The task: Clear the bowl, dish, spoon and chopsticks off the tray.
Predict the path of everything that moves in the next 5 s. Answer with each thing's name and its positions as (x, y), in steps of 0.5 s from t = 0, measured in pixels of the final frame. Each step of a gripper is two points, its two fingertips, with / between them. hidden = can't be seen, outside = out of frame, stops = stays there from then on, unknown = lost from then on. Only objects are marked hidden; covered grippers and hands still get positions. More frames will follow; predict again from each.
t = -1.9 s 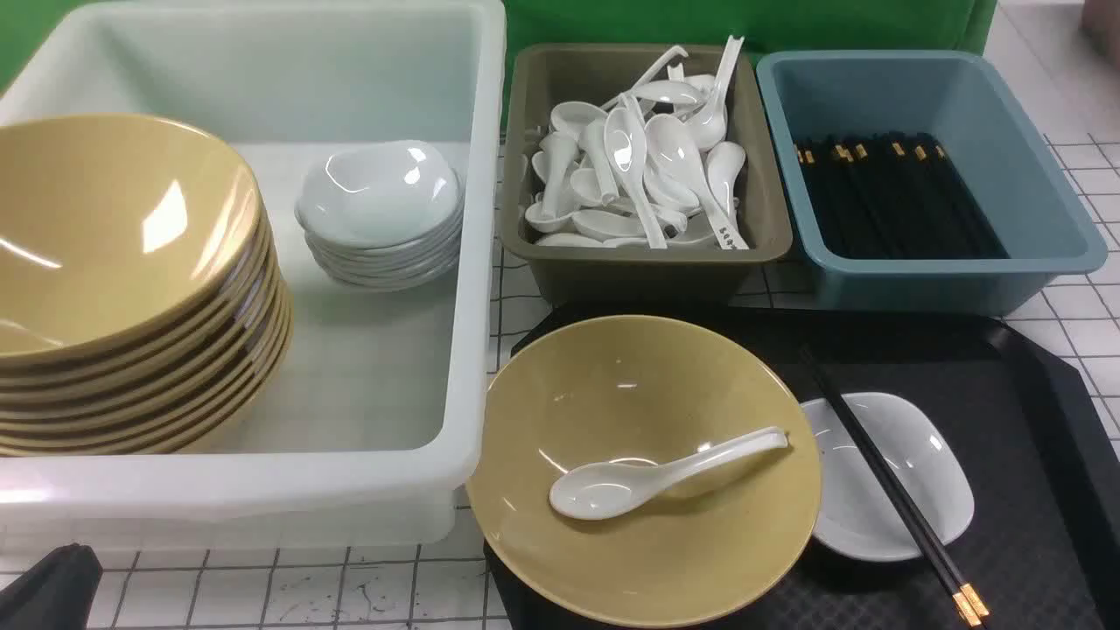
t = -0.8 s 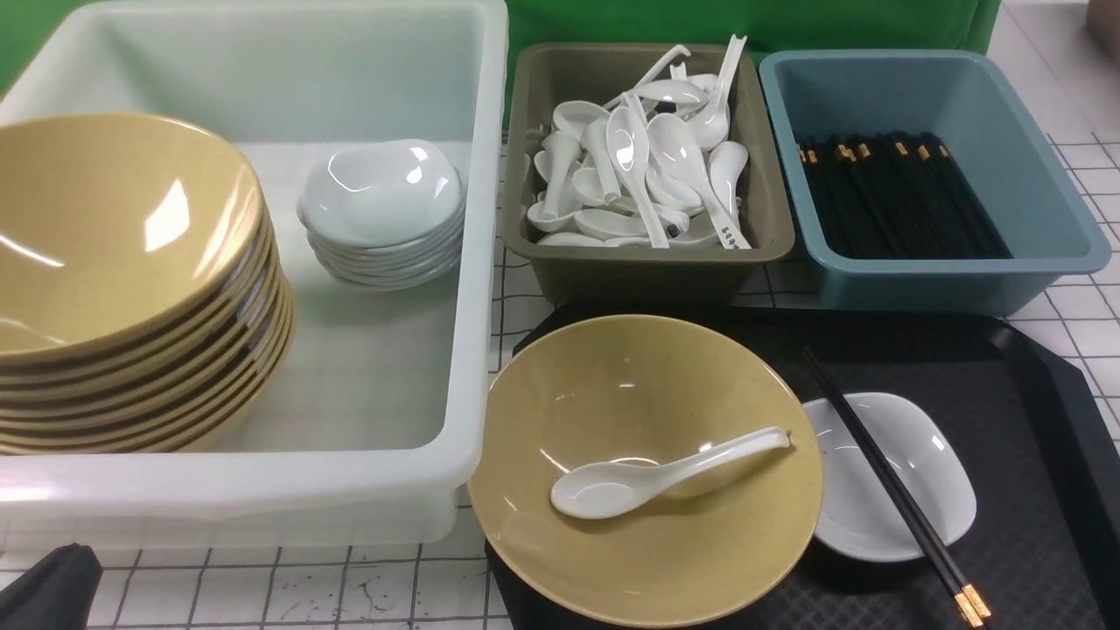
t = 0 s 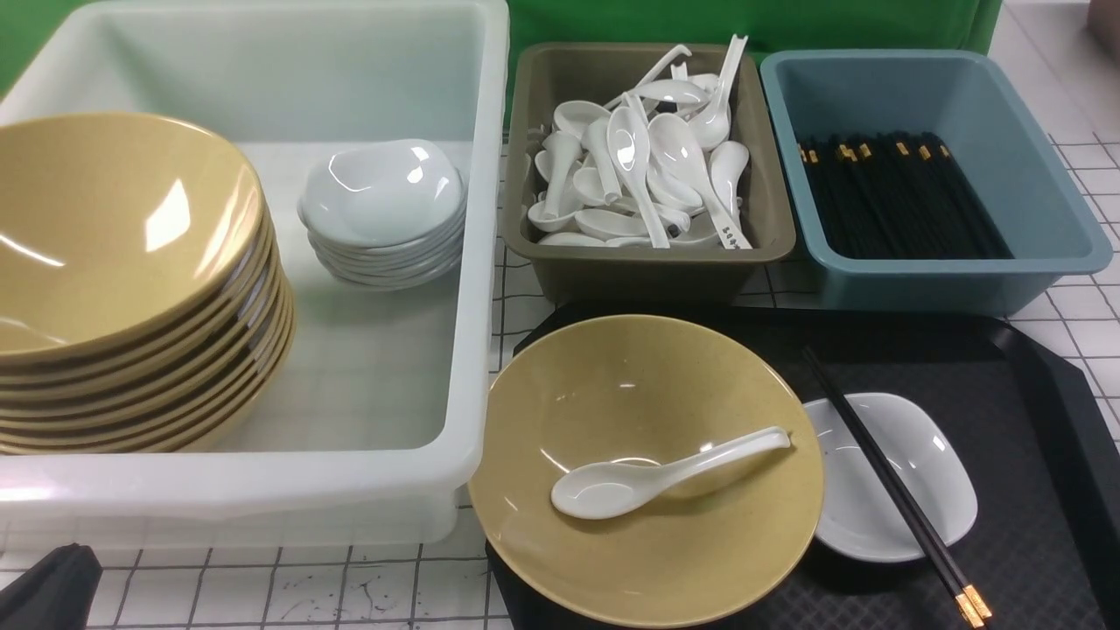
black chopsticks: (894, 485) (894, 485) (894, 485) (894, 485) (894, 485) (894, 485) (894, 485) (910, 459) (911, 339) (912, 220) (912, 202)
robot's left gripper: (80, 570)/(80, 570) (71, 537)/(71, 537) (33, 481)/(33, 481) outside (170, 442)/(170, 442) (448, 428)/(448, 428) (495, 434)/(495, 434) (534, 386)/(534, 386) (739, 38)/(740, 38) (738, 95)/(738, 95) (561, 121)/(561, 121)
robot's right gripper: outside outside outside outside (1111, 466)/(1117, 463) (931, 500)/(963, 479) (863, 519)/(912, 489) (892, 484)/(910, 473) (951, 149)/(975, 143) (908, 120)/(936, 121) (862, 179)/(914, 146)

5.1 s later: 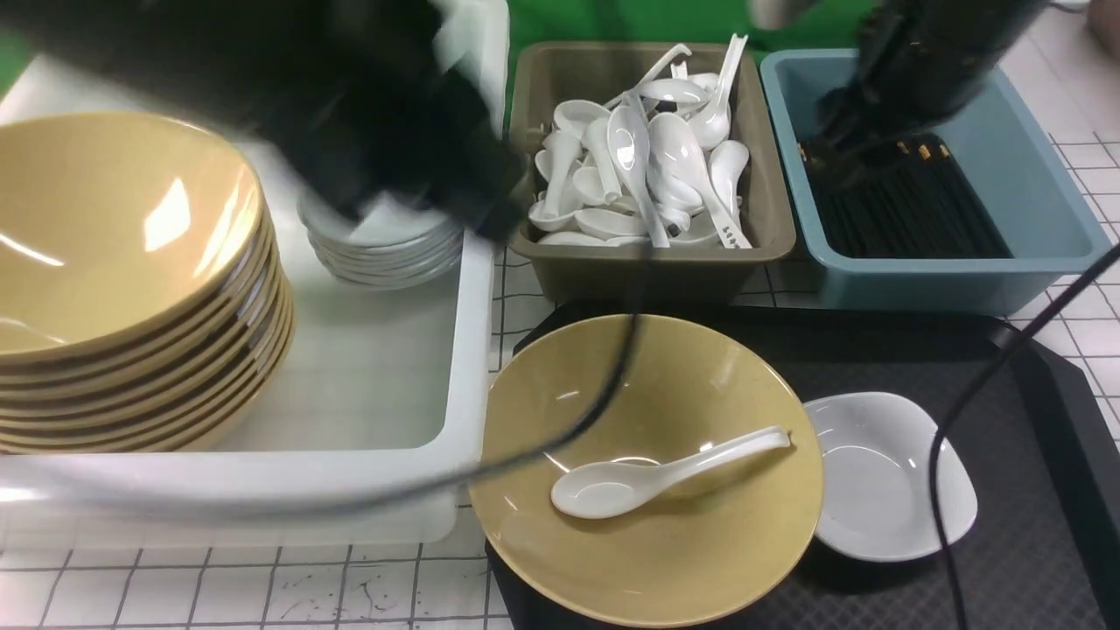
white soup spoon: (661, 476) (661, 476) (673, 472) (693, 285) (690, 84) (665, 167) (665, 171) (665, 171) (665, 171) hidden (665, 171)
large tan bowl: (646, 469) (646, 469) (656, 469) (660, 469) (660, 469) (660, 469) (660, 469) (676, 465) (651, 347) (337, 167) (68, 184)
robot's left gripper: (492, 178)/(492, 179) (330, 452)/(330, 453) (340, 423)/(340, 423) (334, 230)/(334, 230) (392, 133)/(392, 133) (486, 198)/(487, 198) (589, 289)/(622, 320) (577, 360)/(607, 387) (586, 262)/(589, 263) outside outside
robot's right gripper: (819, 185)/(867, 145) (683, 456)/(683, 387) (714, 519)/(700, 464) (716, 356)/(716, 336) (691, 95)/(711, 78) (743, 131)/(796, 89) (843, 214)/(847, 210) (932, 328)/(935, 324) (923, 279)/(927, 273) (710, 232)/(713, 220) (623, 209)/(627, 197)

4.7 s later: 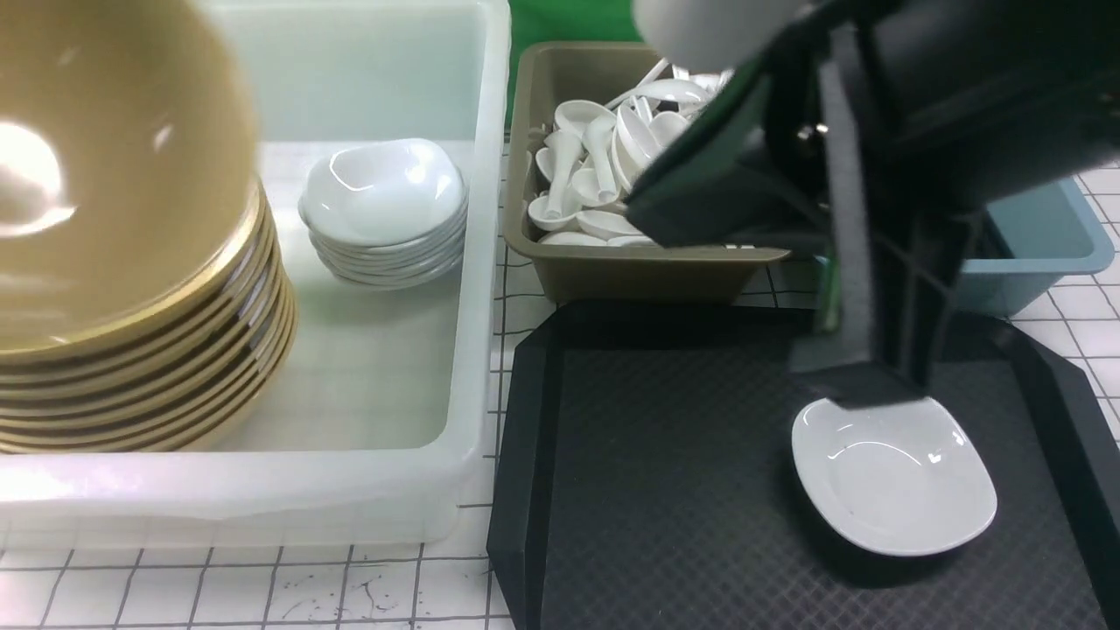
large tan bowl: (56, 154) (78, 210) stops
small white dish: (893, 472) (893, 472) (893, 472) (893, 472) (893, 472) (863, 453) (674, 243) (461, 63) (388, 139) (379, 166) (380, 185)
robot's left gripper: outside outside outside (458, 235)/(552, 252) (797, 391)/(875, 429) (811, 441)/(838, 457) (694, 142)/(696, 143) outside (318, 101)/(321, 102) (292, 96)/(347, 104) outside
robot's right gripper: (646, 219)/(649, 207) (638, 238)/(641, 225) (709, 317)/(712, 306) (896, 382)/(901, 374) (1105, 490)/(1111, 482) outside (916, 249)/(923, 242) (598, 312)/(602, 302) (606, 296)/(612, 285) (626, 282)/(632, 268) (800, 302)/(808, 288)

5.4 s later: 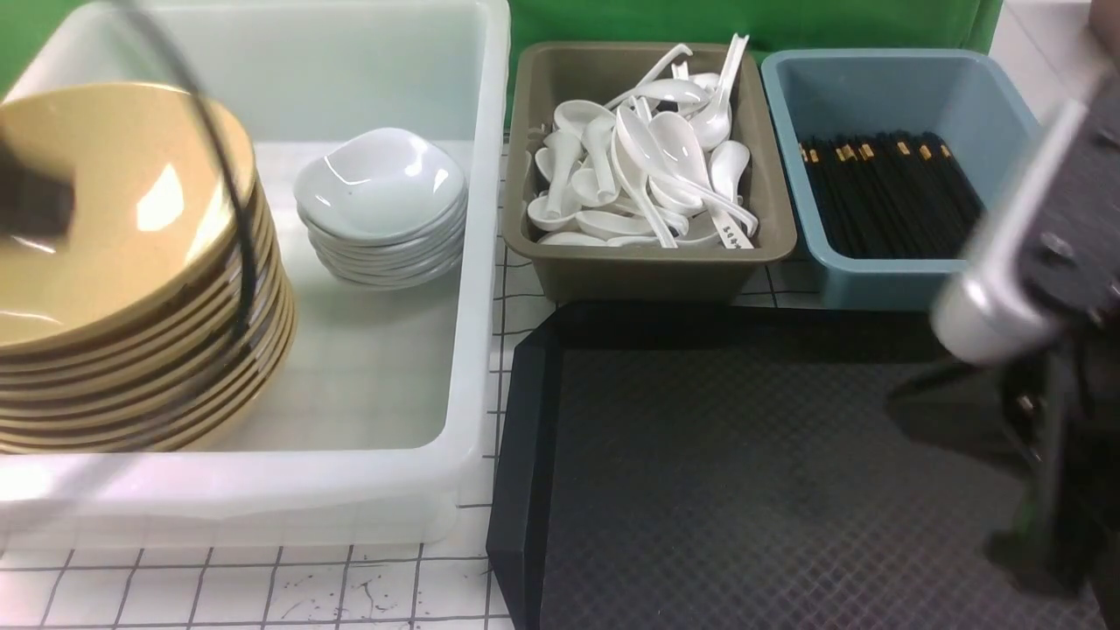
robot's left gripper: (50, 231)/(50, 231) (35, 532)/(35, 532) (21, 574)/(21, 574) (21, 574)/(21, 574) (21, 574)/(21, 574) (22, 574)/(22, 574) (22, 574)/(22, 574) (22, 574)/(22, 574) outside (62, 567)/(62, 567) (64, 567)/(64, 567)
robot's right gripper: (902, 416)/(911, 402) (966, 431)/(975, 412) (974, 404)/(984, 383) (998, 382)/(1011, 359) outside outside outside stops

